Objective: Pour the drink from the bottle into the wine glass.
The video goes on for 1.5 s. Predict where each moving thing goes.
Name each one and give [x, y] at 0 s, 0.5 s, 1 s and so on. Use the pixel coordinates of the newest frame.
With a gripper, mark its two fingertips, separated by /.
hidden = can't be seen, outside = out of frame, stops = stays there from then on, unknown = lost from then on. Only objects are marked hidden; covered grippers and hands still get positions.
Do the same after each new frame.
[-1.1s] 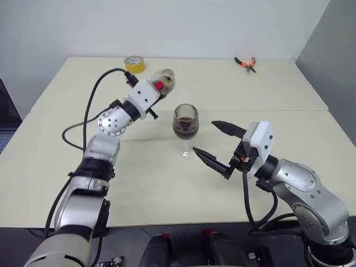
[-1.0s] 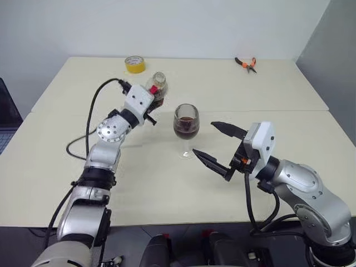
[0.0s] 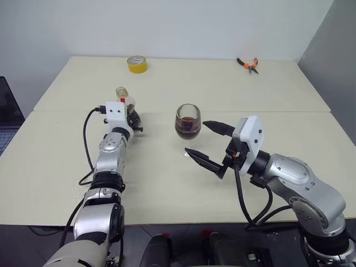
left gripper: [118, 110]/[136, 111] [112, 112]/[139, 112] [109, 122]/[140, 122] [102, 140]/[133, 138]
right gripper: [185, 148]/[202, 122] [185, 150]/[203, 125] [198, 153]/[216, 133] [228, 142]/[250, 137]

